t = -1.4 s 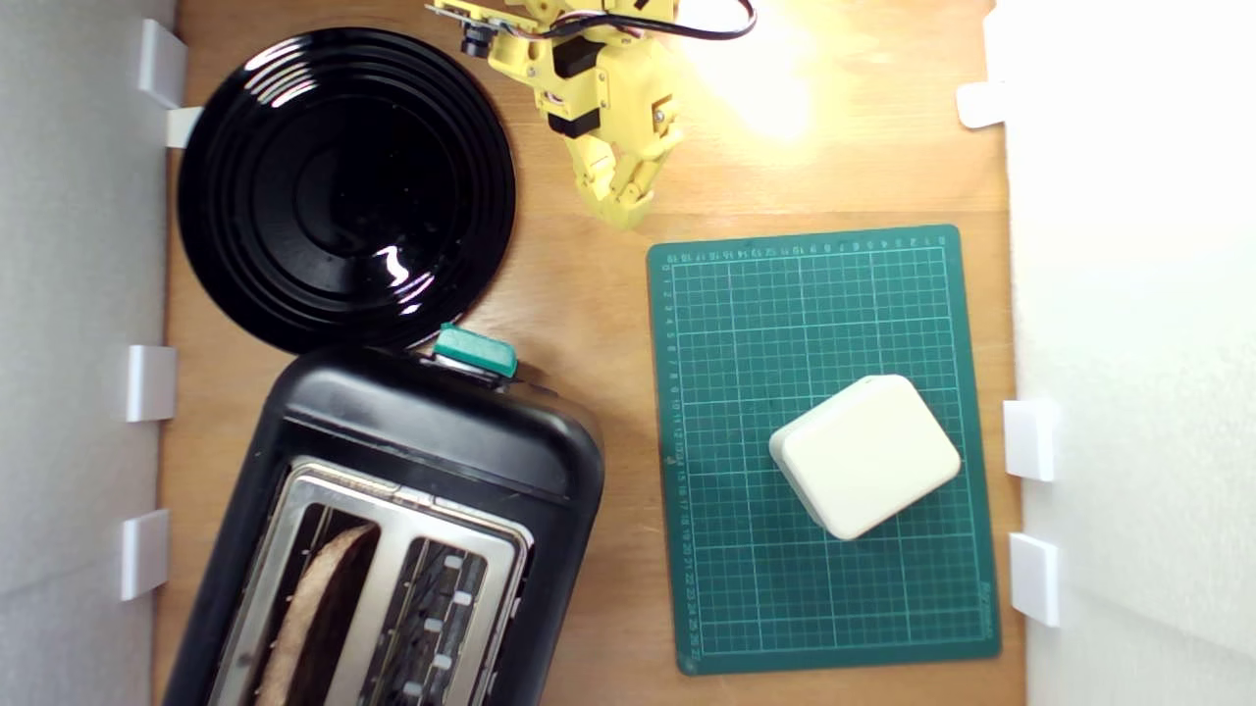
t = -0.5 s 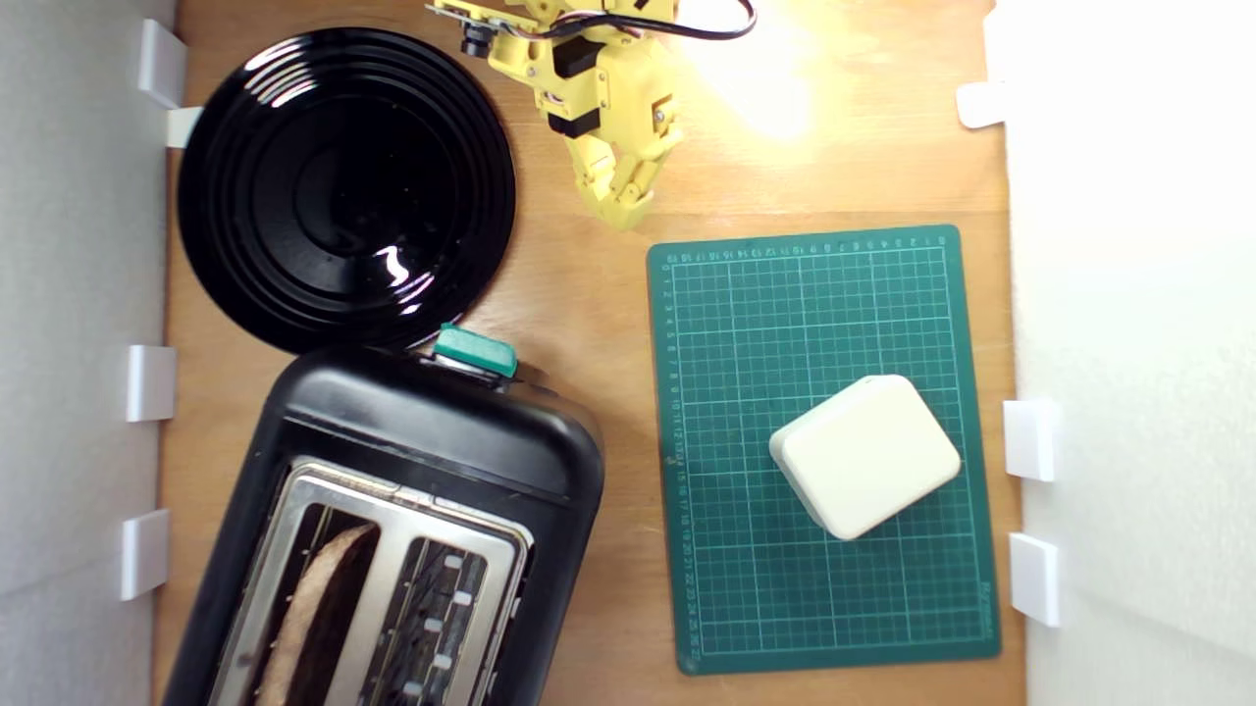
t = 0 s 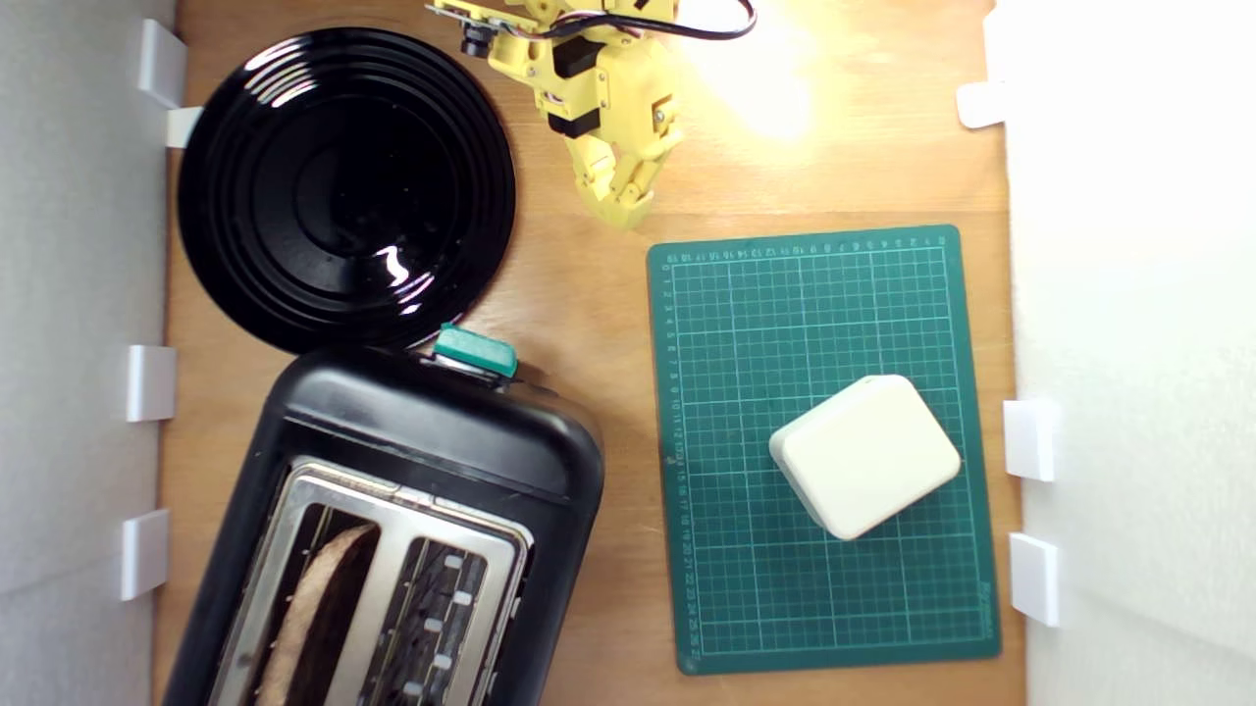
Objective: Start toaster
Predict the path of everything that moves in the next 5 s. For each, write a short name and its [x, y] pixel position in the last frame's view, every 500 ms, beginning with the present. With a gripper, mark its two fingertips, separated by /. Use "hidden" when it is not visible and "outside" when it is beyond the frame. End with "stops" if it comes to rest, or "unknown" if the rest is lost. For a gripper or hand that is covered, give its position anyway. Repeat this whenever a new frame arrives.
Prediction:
yellow gripper: [612, 220]/[626, 222] [612, 220]/[626, 222] [612, 220]/[626, 222] [607, 218]/[620, 221] [579, 212]/[593, 216] [591, 235]/[605, 237] [579, 335]/[593, 339] [561, 363]/[577, 365] [522, 368]/[539, 370] [485, 368]/[502, 371] [475, 351]/[491, 355]

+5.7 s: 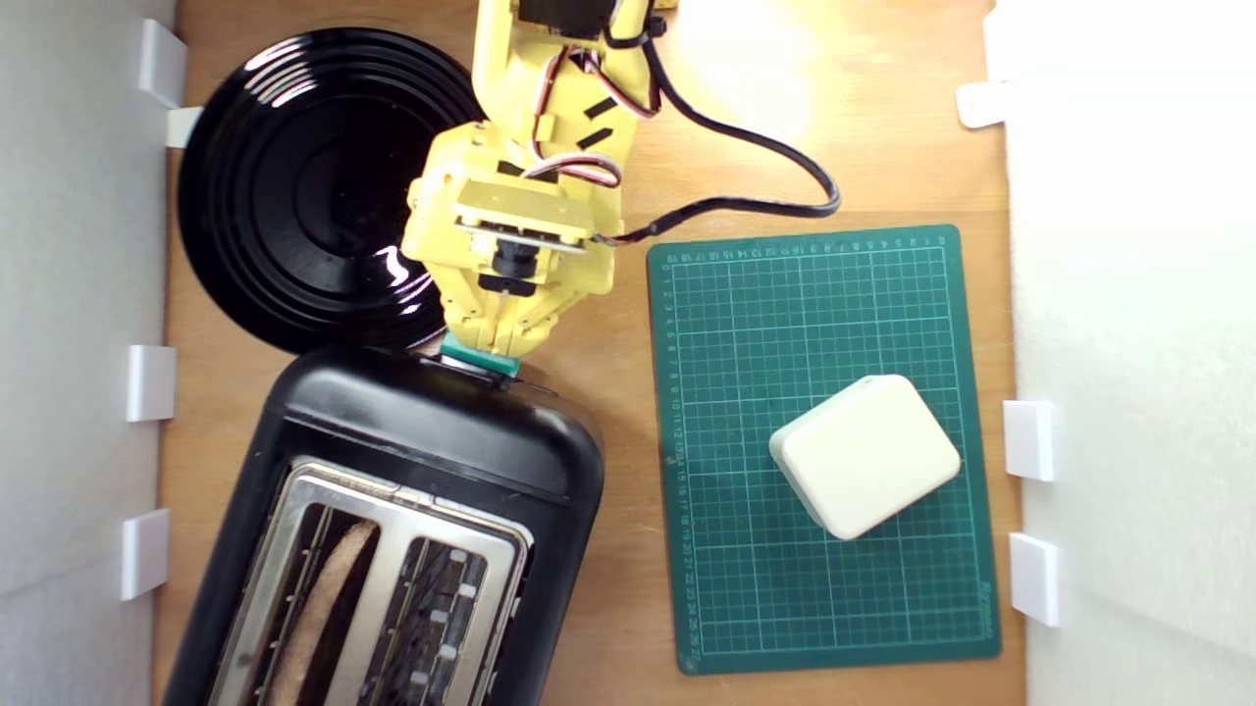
slice of bread: [322, 614] [335, 610] [348, 606] stops

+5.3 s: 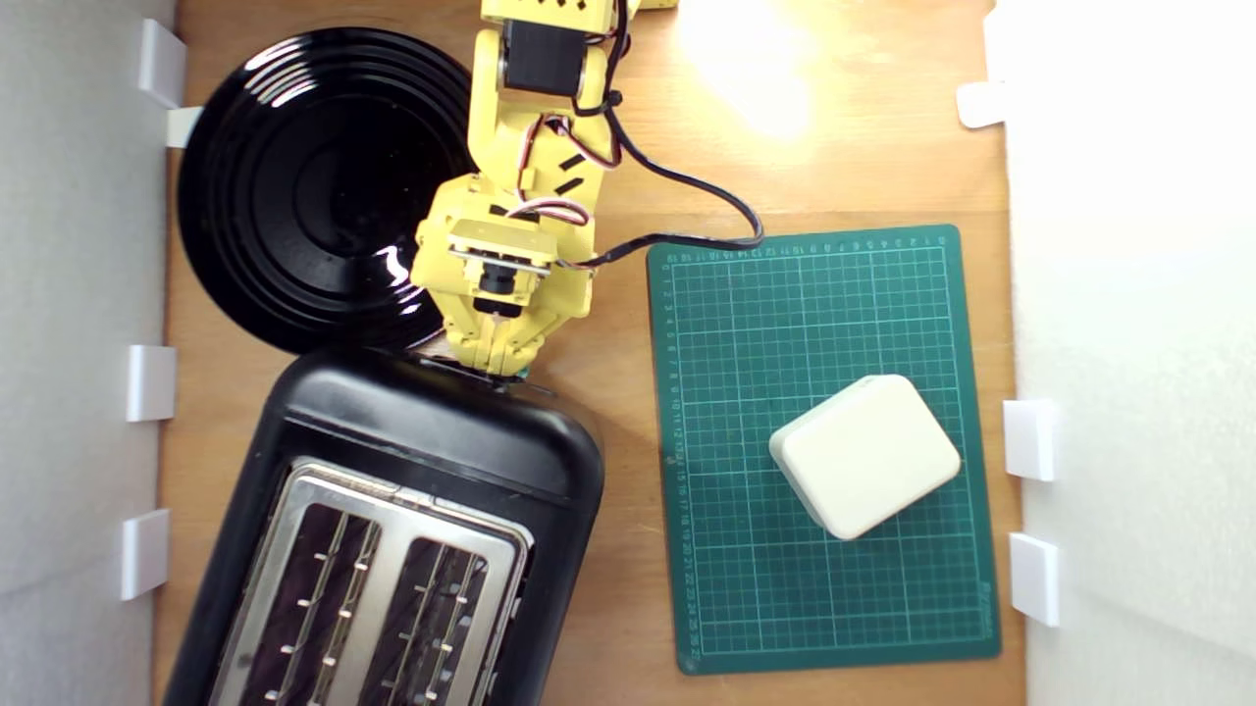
yellow gripper: [483, 371]/[496, 375] [491, 365]/[504, 369] [493, 365]/[506, 369] [502, 362]/[516, 365] [542, 351]/[558, 353] [624, 289]/[641, 291] [639, 238]/[654, 240] [634, 231]/[648, 233] [628, 225]/[643, 227] stops

